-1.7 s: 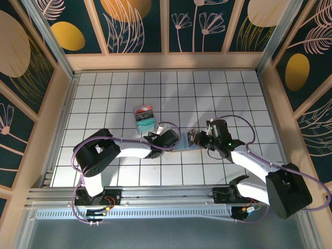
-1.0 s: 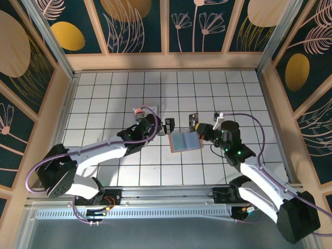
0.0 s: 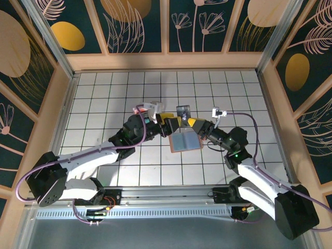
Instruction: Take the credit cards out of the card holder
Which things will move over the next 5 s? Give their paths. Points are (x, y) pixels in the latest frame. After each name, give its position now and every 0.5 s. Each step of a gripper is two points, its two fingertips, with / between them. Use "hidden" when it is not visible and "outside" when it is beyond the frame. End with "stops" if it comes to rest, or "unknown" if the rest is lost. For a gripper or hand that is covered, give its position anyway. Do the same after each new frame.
robot's left gripper: (173, 115)/(180, 117) (179, 116)/(181, 117) (181, 116)/(181, 116) (168, 107)/(168, 107) (149, 110)/(149, 110) (144, 112)/(144, 112) (144, 114)/(144, 114) (143, 112)/(143, 112) (143, 114)/(143, 114) (145, 115)/(145, 115) (148, 117)/(148, 117)
robot's right gripper: (190, 119)/(190, 119) (189, 120)/(189, 120) (189, 120)/(189, 119) (193, 120)/(196, 119) (201, 121)/(207, 122) (205, 120)/(212, 122) stops

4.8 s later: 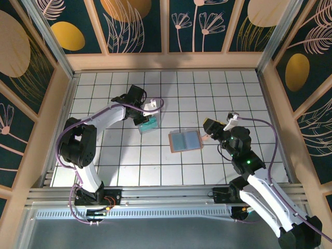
robot's left gripper: (147, 116)/(147, 117) (147, 113)/(149, 118) (141, 99)/(148, 114) (134, 104)/(145, 119) (131, 105)/(143, 119) (130, 102)/(143, 115) (128, 100)/(142, 112) (119, 93)/(139, 100) (108, 103)/(128, 101) (105, 108)/(124, 103) (104, 109)/(123, 103)
robot's right gripper: (206, 119)/(213, 121) (206, 119)/(213, 121) (206, 120)/(213, 121) (204, 120)/(212, 122) (204, 120)/(212, 122) (204, 120)/(212, 122) (205, 122)/(211, 124) (190, 134)/(196, 134) (176, 140)/(182, 139) (172, 142)/(178, 141) (174, 145)/(181, 143)

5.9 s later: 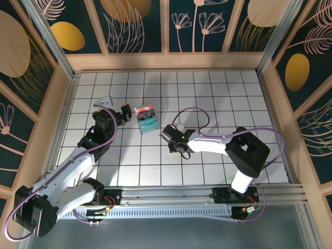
teal credit card: hidden hidden (183, 141) (185, 143) (188, 144) stops
pink card holder wallet: (185, 141) (188, 141) (191, 142) (192, 143) (195, 142) stops
robot's left gripper: (105, 109)/(124, 104) (115, 108)/(134, 106) (145, 123)/(163, 126) (153, 127)/(171, 130) (154, 126)/(172, 128) (164, 129)/(182, 134) (164, 130)/(182, 136) (165, 134)/(182, 140) (161, 135)/(178, 140) (161, 135)/(178, 139) (163, 133)/(180, 138)
robot's right gripper: (177, 144)/(178, 144) (182, 139)/(182, 139) (188, 142)/(189, 142) (191, 143)/(193, 143) (196, 142)/(201, 143) (204, 141)/(208, 142) (210, 141)/(213, 142) (203, 134)/(205, 135) (192, 138)/(194, 138) (196, 137)/(198, 138) (198, 141)/(200, 142)

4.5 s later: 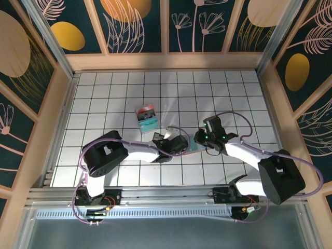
teal credit card: (191, 144) (189, 145) (186, 146) (184, 146) (182, 144) (179, 143) stops
pink card holder wallet: (197, 142) (195, 142) (191, 144) (189, 143) (188, 142) stops
robot's left gripper: (161, 135)/(178, 139) (163, 133)/(181, 138) (160, 130)/(177, 134) (159, 131)/(176, 135) (158, 131)/(175, 136) (153, 125)/(170, 130) (155, 129)/(173, 131) (154, 132)/(171, 135) (152, 135)/(169, 138) stops
robot's right gripper: (196, 137)/(198, 138) (198, 141)/(200, 142) (191, 144)/(192, 145) (196, 139)/(197, 140) (197, 139)/(199, 139) (194, 138)/(197, 139) (190, 137)/(193, 137) (183, 139)/(186, 140) (181, 139)/(185, 140) stops

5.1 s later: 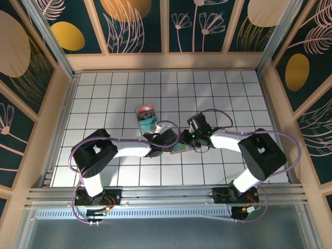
teal credit card: (179, 144) (177, 143) (176, 143) (176, 143) (177, 143) (178, 142) (179, 142) (180, 141) (180, 142) (184, 140) (188, 137)
robot's right gripper: (179, 140)/(183, 141) (179, 140)/(181, 141) (179, 140)/(181, 141) (179, 141)/(181, 142) (179, 141)/(181, 142) (181, 141)/(181, 141) (183, 139)/(183, 139) (185, 140)/(185, 140) (182, 141)/(182, 141) (184, 140)/(184, 140) (191, 136)/(191, 136)

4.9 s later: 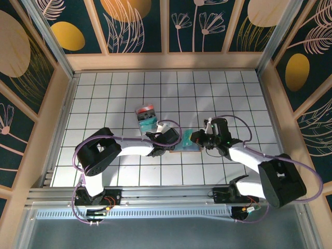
teal credit card: (187, 138) (192, 131) (190, 127) (188, 125) (187, 125) (176, 119) (158, 119) (150, 122) stops
robot's left gripper: (153, 136)/(170, 138) (157, 126)/(175, 128) (170, 120)/(184, 123) (180, 121)/(187, 124) (185, 122)/(187, 123) (179, 121)/(179, 121) (153, 114)/(153, 114) (148, 118)/(148, 119) (147, 118)/(148, 118) (148, 120)/(148, 120) (148, 118)/(150, 122)
robot's right gripper: (190, 138)/(190, 138) (195, 132)/(195, 132) (193, 128)/(193, 128) (191, 127)/(191, 127) (191, 126)/(191, 126) (191, 127)/(193, 126) (199, 124)/(205, 125) (202, 124)/(209, 125) stops

